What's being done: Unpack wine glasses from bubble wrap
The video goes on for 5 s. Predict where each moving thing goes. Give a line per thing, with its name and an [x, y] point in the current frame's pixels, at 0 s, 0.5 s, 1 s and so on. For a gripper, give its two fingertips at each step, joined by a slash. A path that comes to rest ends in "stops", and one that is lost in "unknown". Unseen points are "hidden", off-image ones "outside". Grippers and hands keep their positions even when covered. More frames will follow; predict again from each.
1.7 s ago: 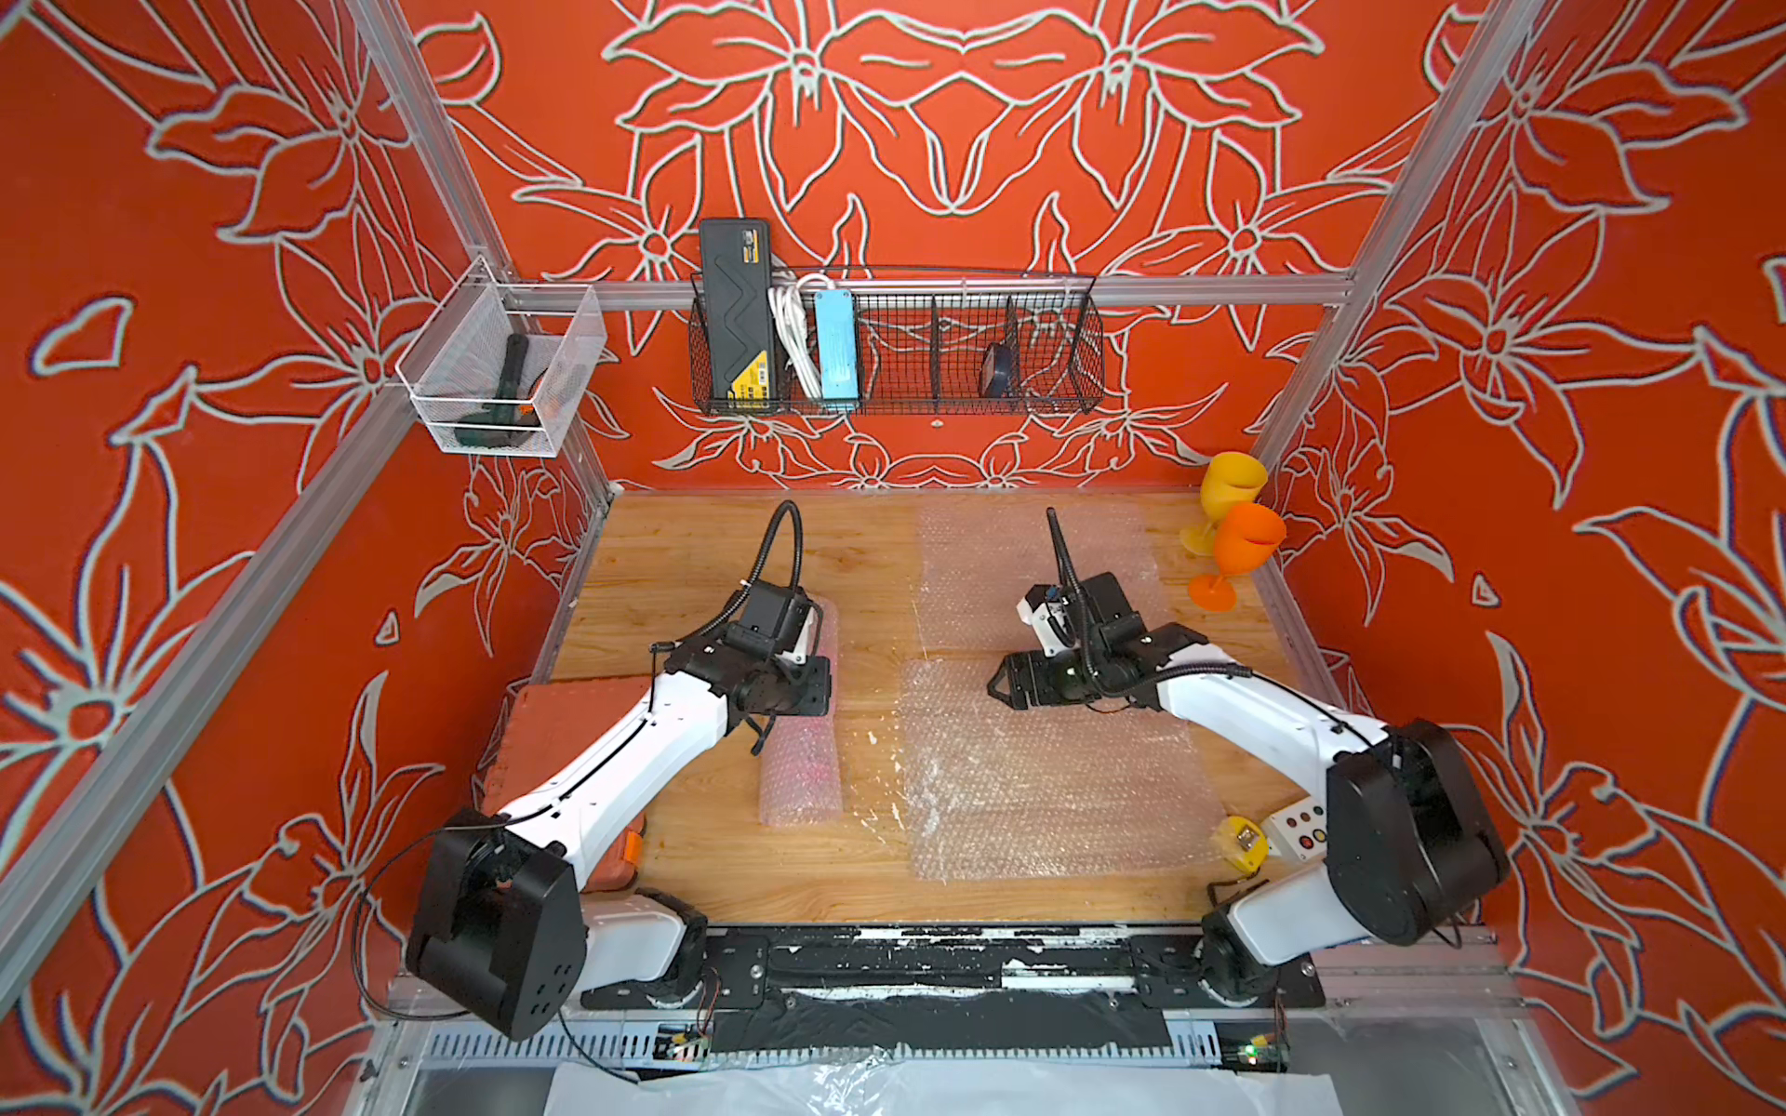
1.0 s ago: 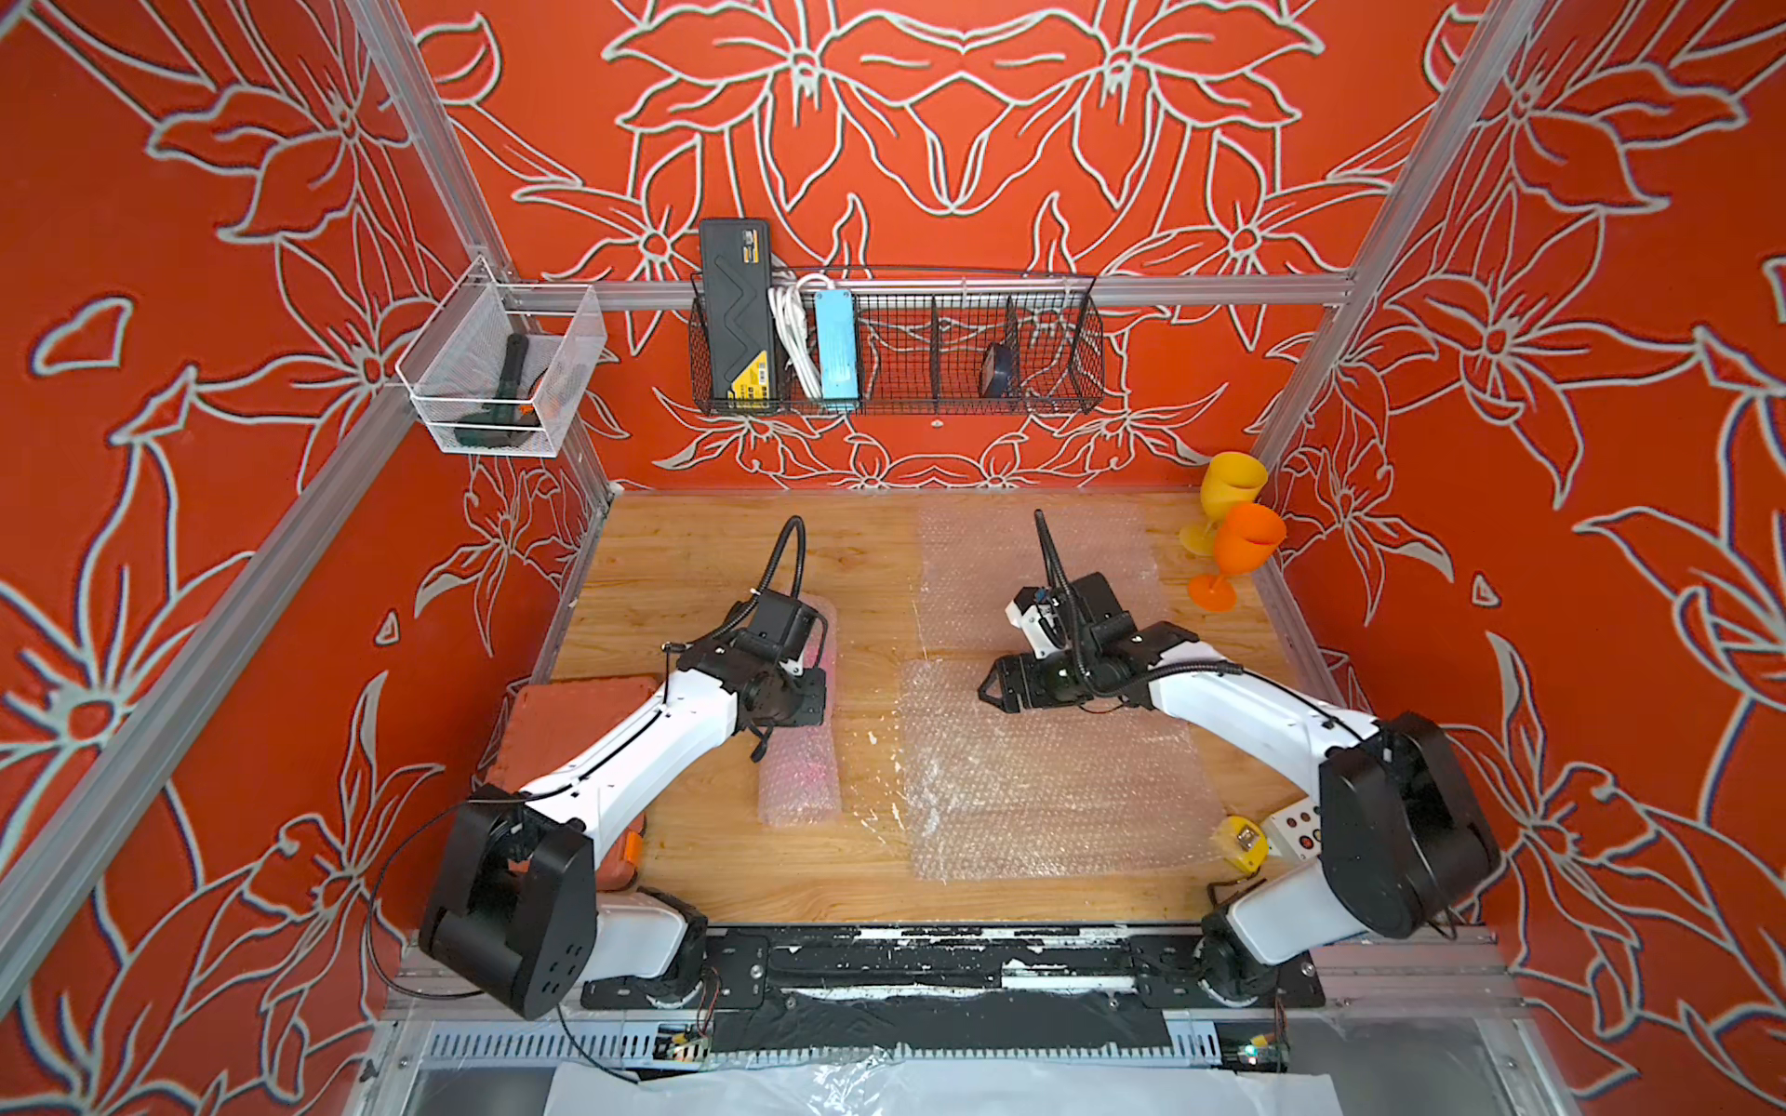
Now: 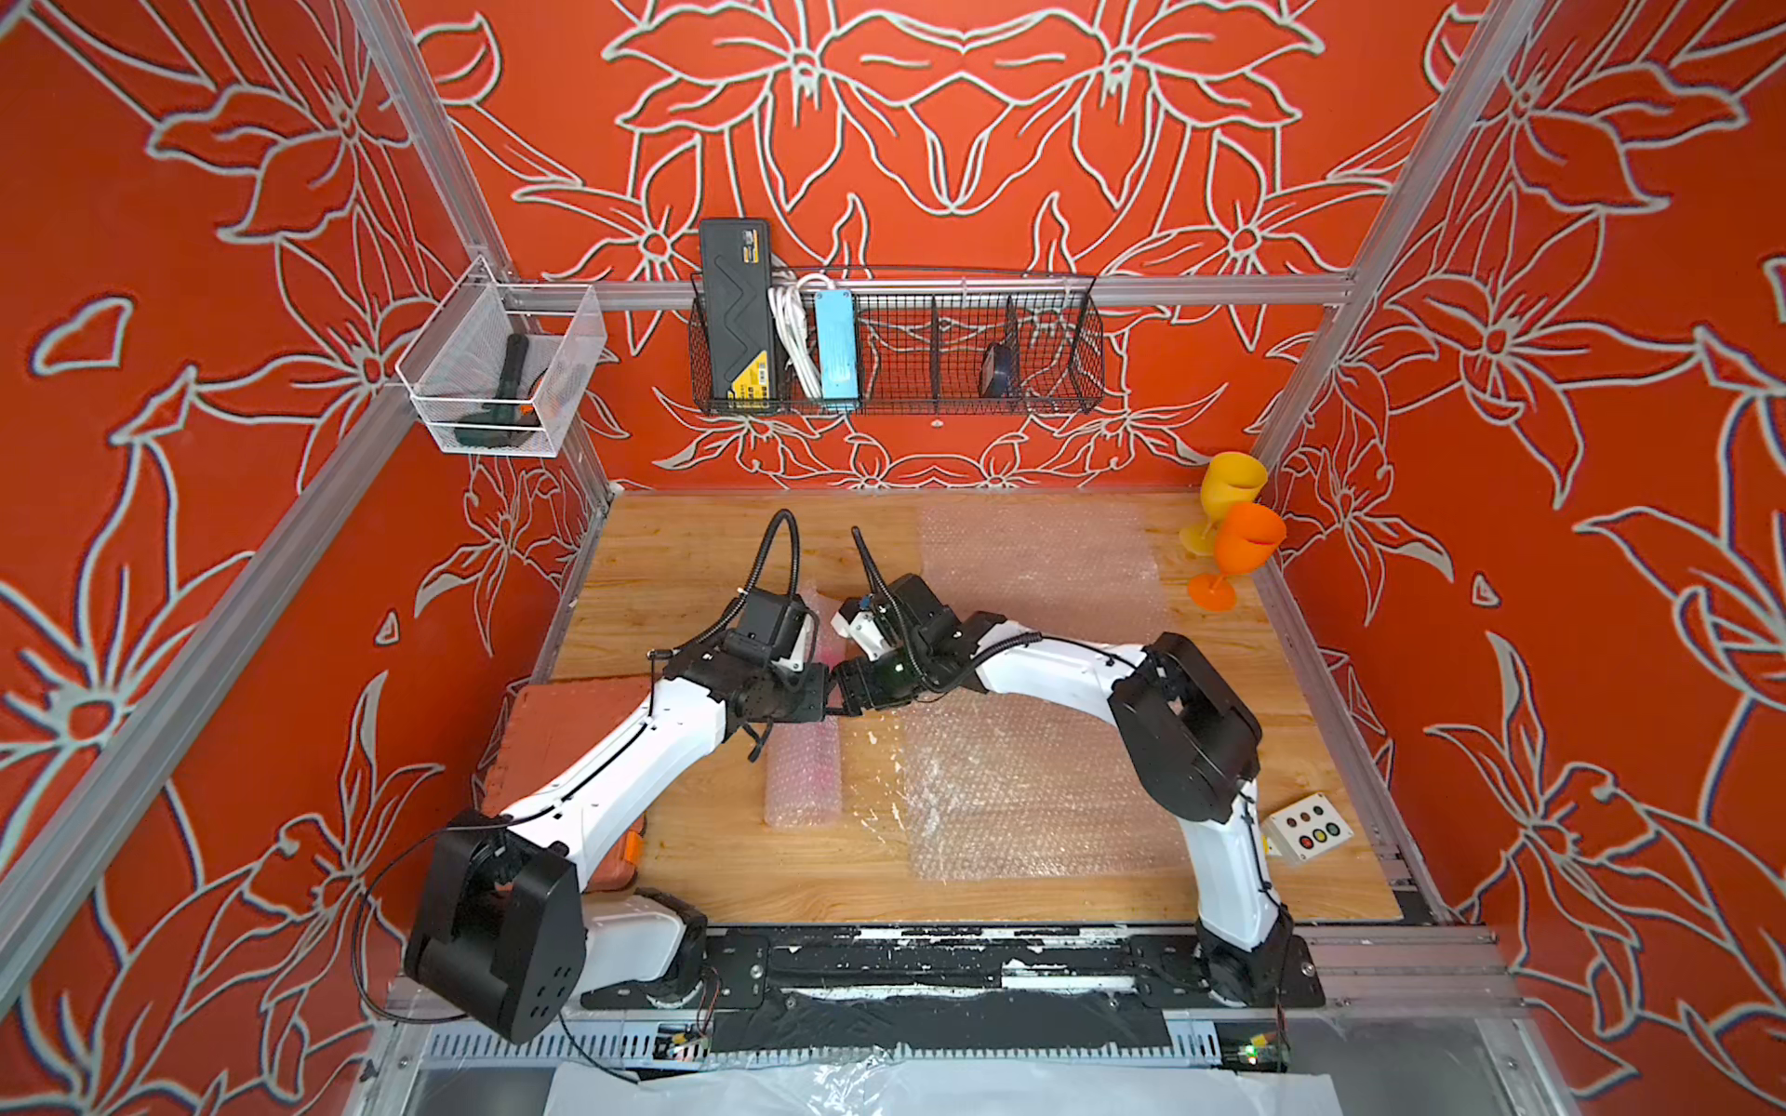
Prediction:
pink wine glass: [804, 725] [808, 717] [805, 697] [804, 692] stops
bubble wrap sheet: [804, 714] [808, 706] [805, 688] stops
left gripper: [820, 714]/[823, 684] [812, 700]/[815, 674] [797, 674]/[800, 649] [796, 667]/[799, 642] [798, 665]/[801, 640] [800, 658]/[803, 633] [803, 644]/[806, 619] [826, 648]/[827, 632] stops
right gripper: [829, 700]/[845, 714] [825, 698]/[844, 708] [834, 683]/[851, 691] [817, 656]/[833, 664] [807, 654]/[823, 661] [807, 666]/[823, 671] [827, 660]/[841, 670] stops

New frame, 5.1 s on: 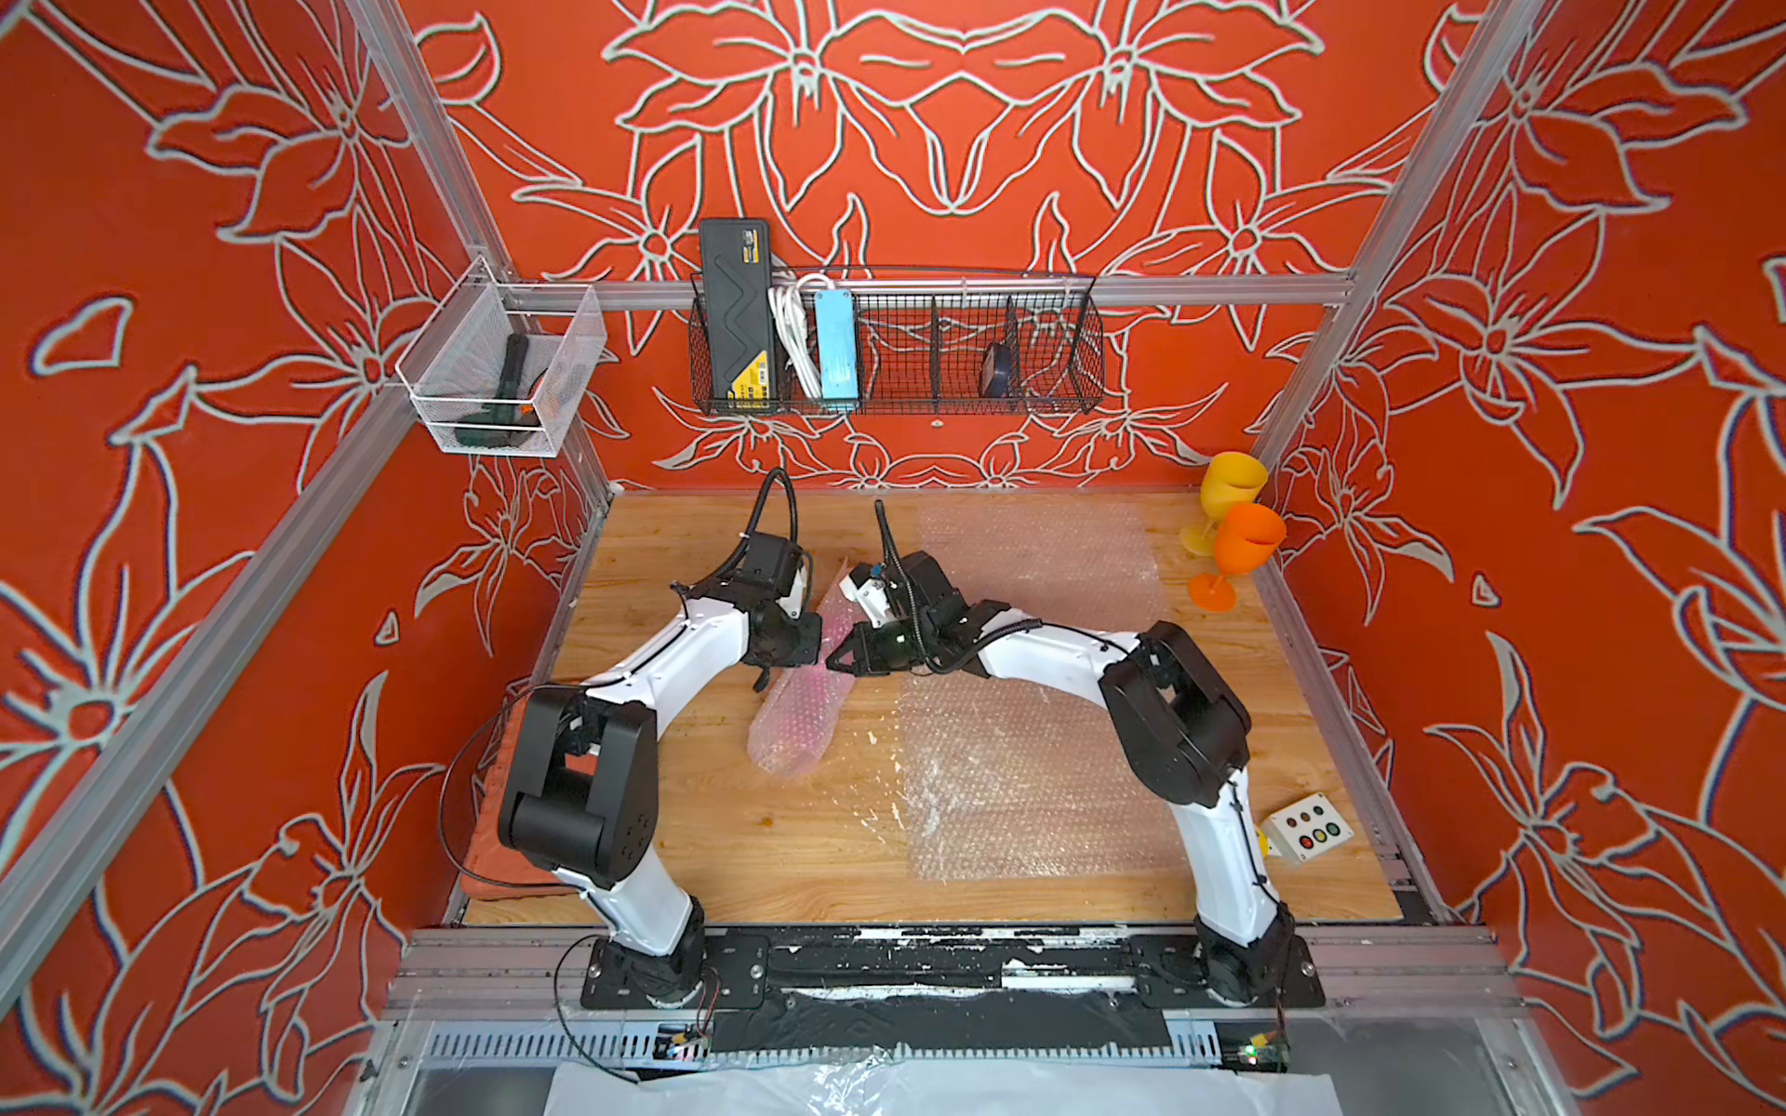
pink wine glass: [812, 684] [829, 672] [814, 637] [801, 618] [797, 612] [765, 605] [748, 605] [747, 607] [751, 610] [772, 606] [776, 605]
bubble wrap sheet: [809, 675] [815, 667] [796, 631] [777, 608] [765, 608] [735, 605] [727, 607] [718, 613] [715, 617] [729, 617] [765, 619]
left gripper: [820, 658]/[820, 639] [801, 647]/[804, 628] [771, 599]/[773, 583] [738, 575]/[735, 561] [710, 574]/[707, 560] [676, 574]/[671, 560] [682, 576]/[672, 554] [692, 574]/[667, 539] [708, 583]/[674, 549] [734, 592]/[698, 559] [759, 597]/[728, 564]
right gripper: [826, 664]/[840, 672] [845, 672]/[860, 681] [839, 633]/[853, 641] [829, 619]/[846, 627] [856, 613]/[873, 620] [858, 598]/[875, 607] [802, 615]/[820, 624] [724, 618]/[743, 629] [732, 622]/[752, 633] [810, 620]/[828, 631] [857, 594]/[874, 608]

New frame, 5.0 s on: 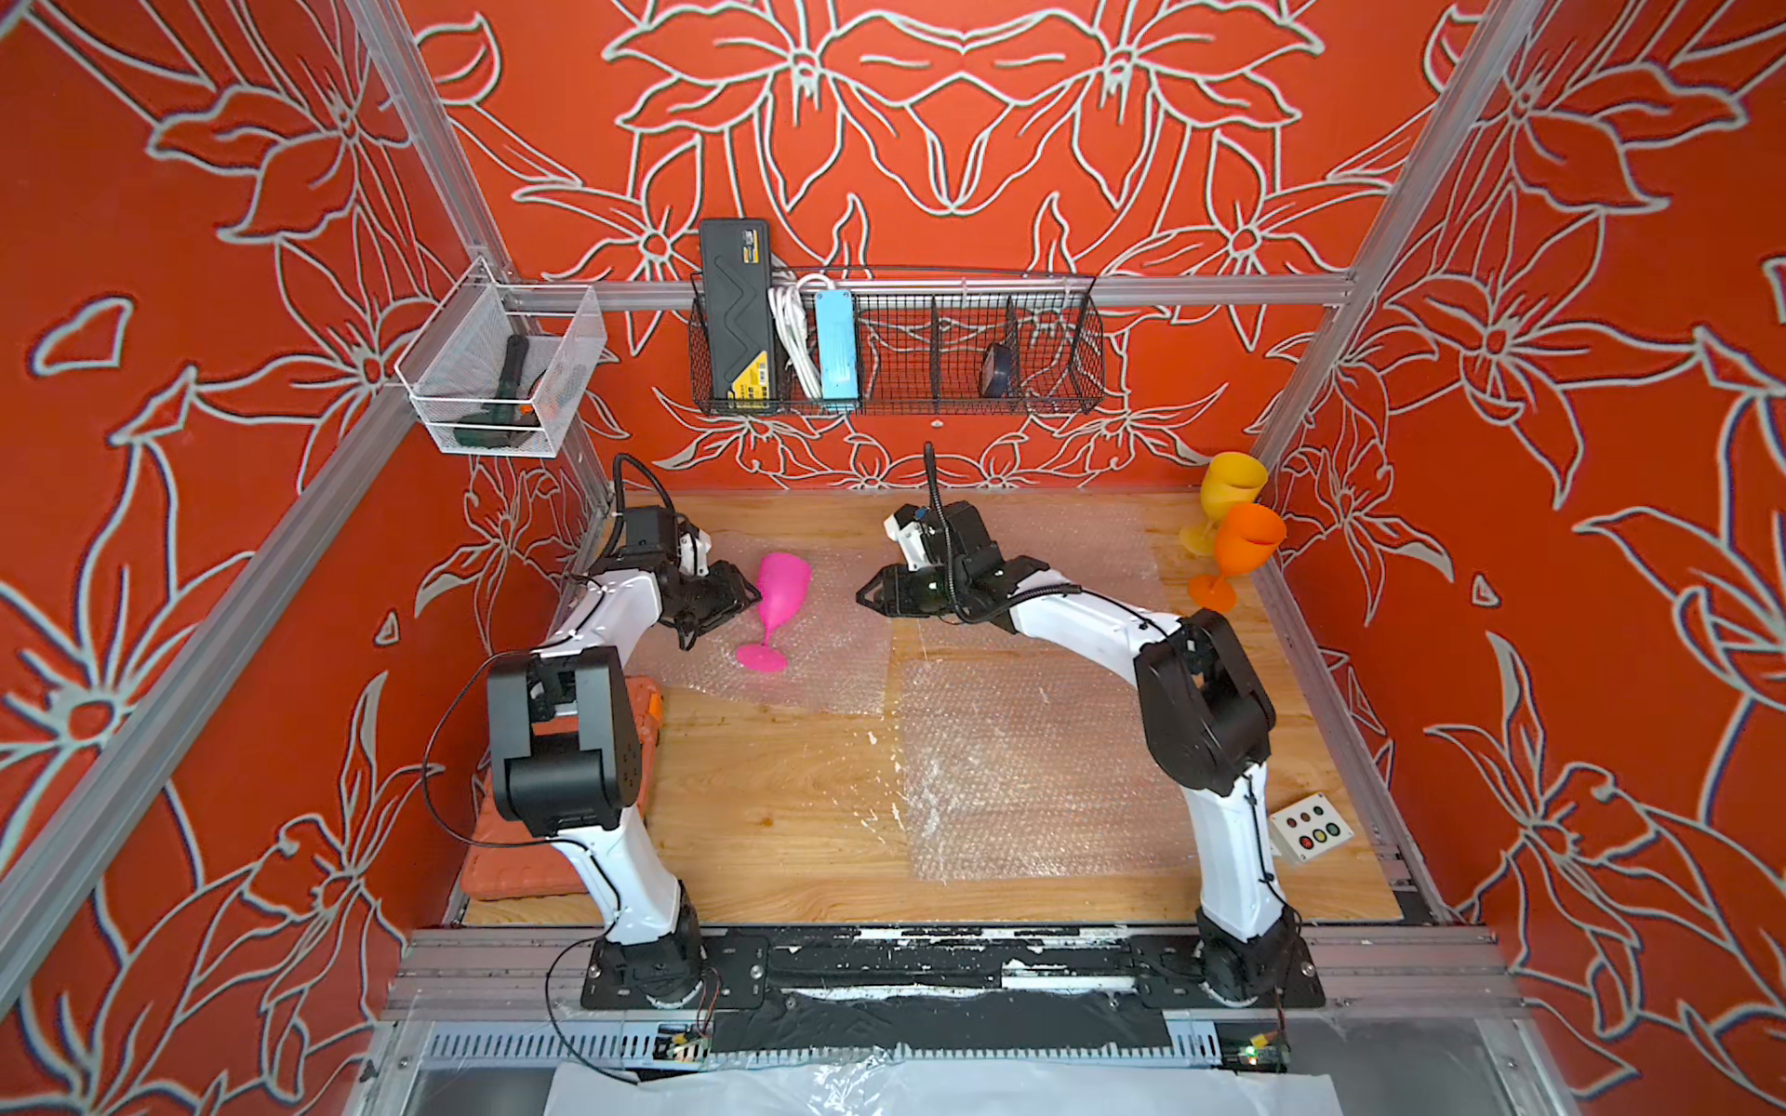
pink wine glass: [776, 605] [776, 605] [776, 605] [776, 605] [779, 597] [780, 583] [786, 561] [834, 552] [901, 577] [918, 583] [952, 579]
left gripper: [759, 597]/[728, 564] [781, 580]/[770, 552] [804, 591]/[801, 558] [809, 617]/[809, 583] [798, 619]/[801, 589] [796, 611]/[798, 584] [798, 601]/[798, 576] [848, 605]/[845, 591] [915, 630]/[912, 619] [933, 635]/[930, 626] [936, 633]/[934, 622]
right gripper: [857, 594]/[874, 608] [862, 614]/[885, 628] [874, 636]/[899, 650] [876, 644]/[901, 658] [874, 644]/[901, 658] [872, 642]/[900, 656] [868, 634]/[896, 648] [893, 569]/[918, 589] [903, 554]/[938, 584] [900, 551]/[938, 580] [936, 543]/[966, 573]

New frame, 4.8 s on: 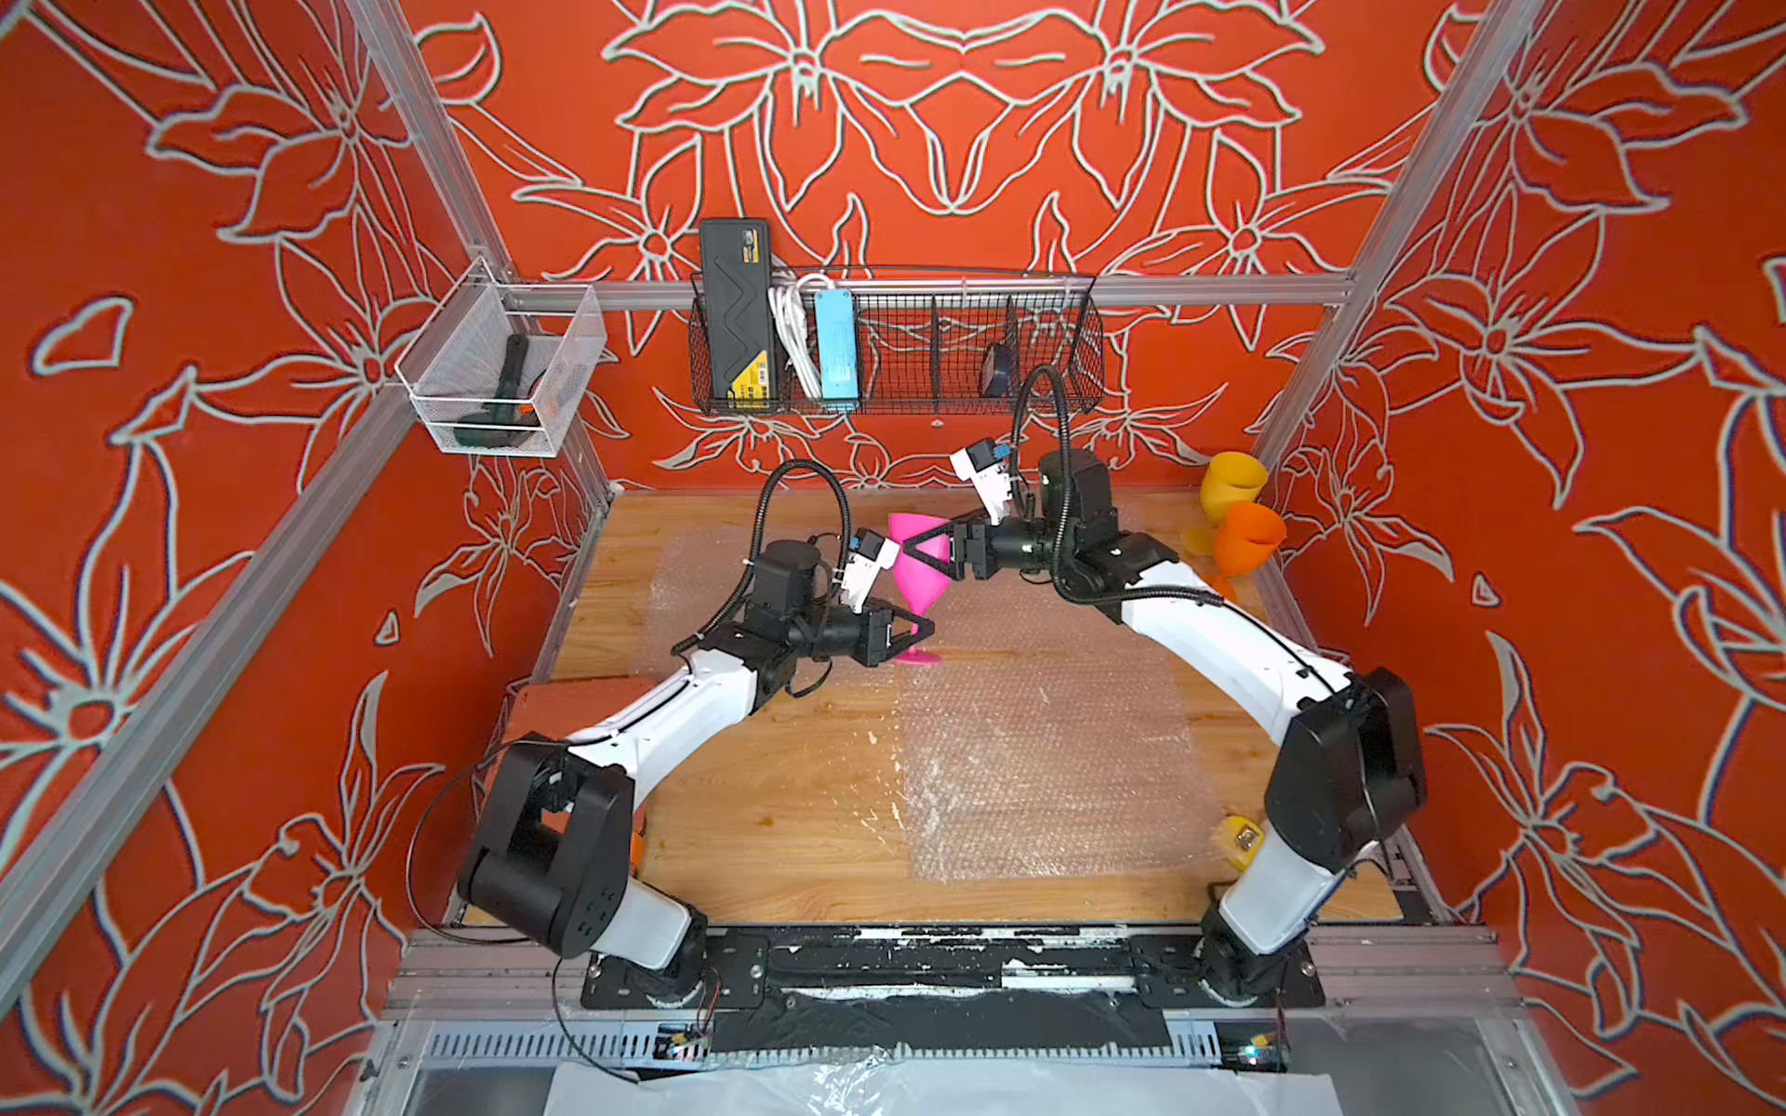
pink wine glass: [918, 578] [1003, 582] [1102, 586] hidden hidden [1253, 625] [1246, 625] [1240, 632] [1241, 638] stops
left gripper: [935, 633]/[932, 622] [938, 632]/[937, 622] [941, 628]/[938, 619] [923, 622]/[921, 613] [910, 617]/[907, 608] [910, 617]/[907, 608] [910, 619]/[907, 610] [908, 626]/[905, 618] [907, 626]/[904, 617] [897, 623]/[895, 615] [890, 626]/[887, 618]
right gripper: [901, 544]/[935, 572] [988, 542]/[1014, 574] [1088, 544]/[1105, 580] [1163, 564]/[1178, 590] [1224, 582]/[1238, 599] [1229, 589]/[1247, 605] [1219, 591]/[1241, 610] [1210, 600]/[1235, 620] [1211, 609]/[1236, 629] [1221, 609]/[1246, 631] [1241, 588]/[1264, 610]

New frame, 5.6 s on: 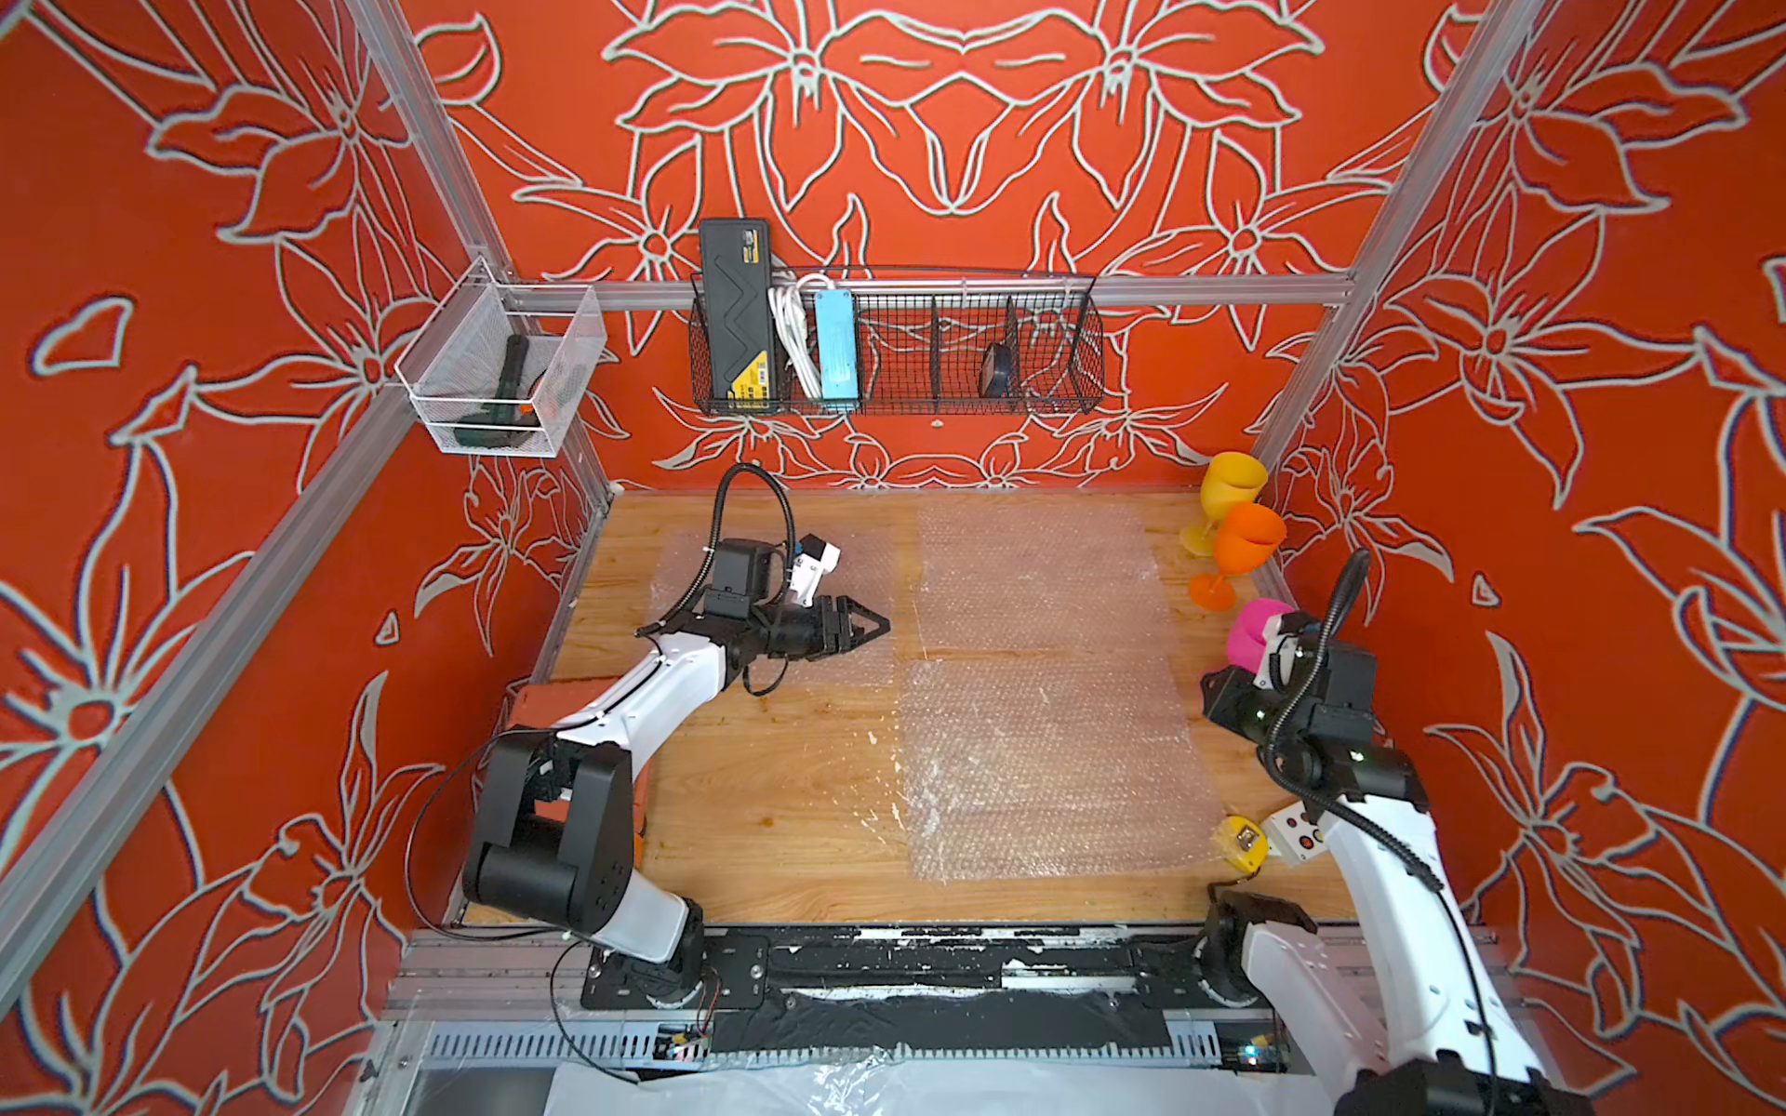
left gripper: [890, 631]/[887, 622] [890, 633]/[887, 624] [890, 636]/[887, 627] [888, 634]/[885, 626] [876, 632]/[873, 622] [840, 622]/[834, 611] [779, 608]/[756, 580] [751, 614]/[725, 583] [810, 598]/[790, 567] [858, 590]/[840, 559] [875, 591]/[857, 561]
right gripper: [1203, 678]/[1214, 711] [1207, 717]/[1230, 737] [1226, 696]/[1247, 718] [1235, 674]/[1252, 700] [1236, 666]/[1253, 693] [1236, 675]/[1253, 700] [1239, 675]/[1259, 700] [1206, 681]/[1228, 703] [1193, 679]/[1216, 700] [1179, 679]/[1202, 699] [1160, 683]/[1183, 703]

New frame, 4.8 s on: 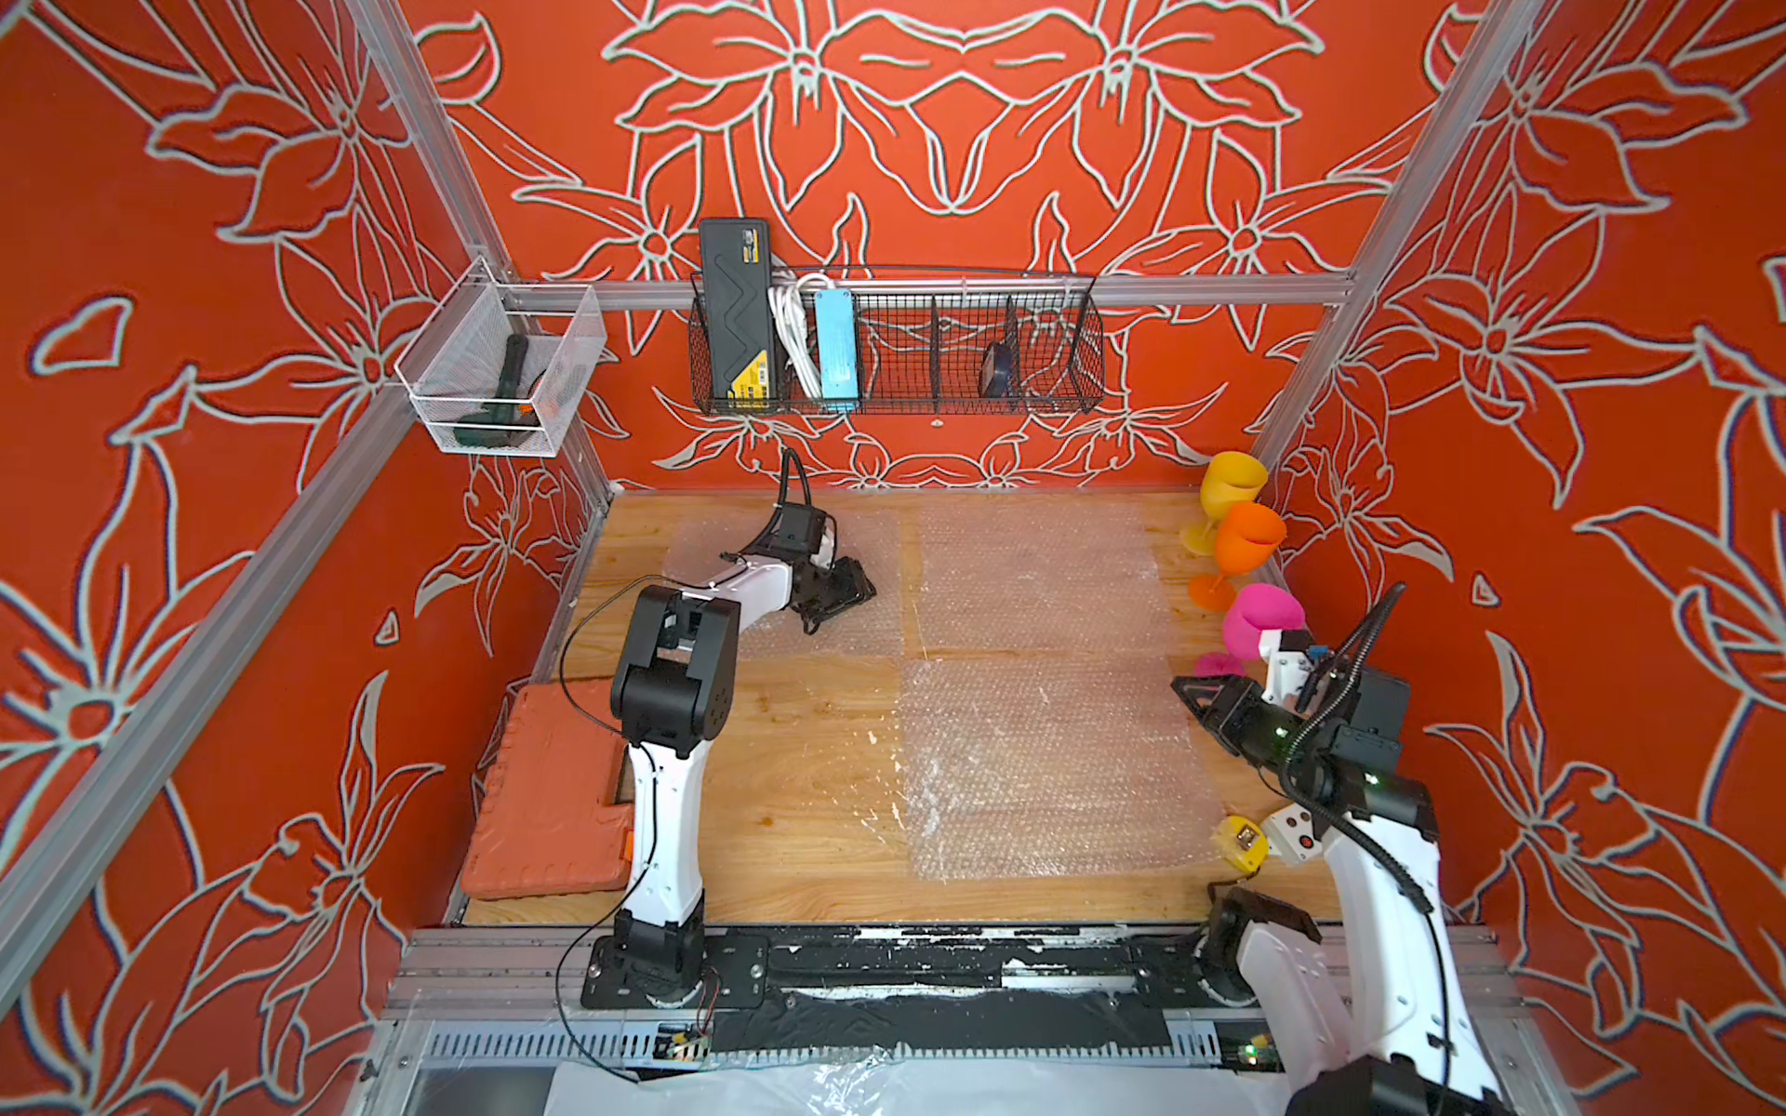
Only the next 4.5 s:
left gripper: [876, 591]/[857, 561] [874, 591]/[857, 561] [842, 615]/[838, 576] [799, 663]/[788, 604] [772, 709]/[749, 647] [780, 726]/[766, 661] [783, 735]/[777, 668] [780, 728]/[776, 662] stops
right gripper: [1169, 681]/[1192, 700] [1147, 686]/[1169, 706] [1128, 652]/[1153, 682] [1140, 607]/[1154, 646] [1164, 618]/[1156, 658] [1153, 636]/[1149, 683] [1140, 650]/[1140, 700] stops

